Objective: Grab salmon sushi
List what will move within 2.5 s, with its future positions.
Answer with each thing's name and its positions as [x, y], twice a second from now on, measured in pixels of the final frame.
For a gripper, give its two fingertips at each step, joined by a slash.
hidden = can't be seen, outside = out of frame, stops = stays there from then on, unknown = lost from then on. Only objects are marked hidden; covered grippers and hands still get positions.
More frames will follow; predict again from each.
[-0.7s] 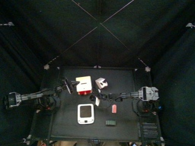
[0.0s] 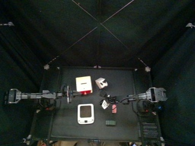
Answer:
robot's left gripper: [81, 92]/[81, 94] [80, 96]/[80, 98] stops
robot's right gripper: [98, 104]/[99, 103] [104, 112]/[105, 111] [109, 111]/[110, 110] [111, 110]/[115, 108] stops

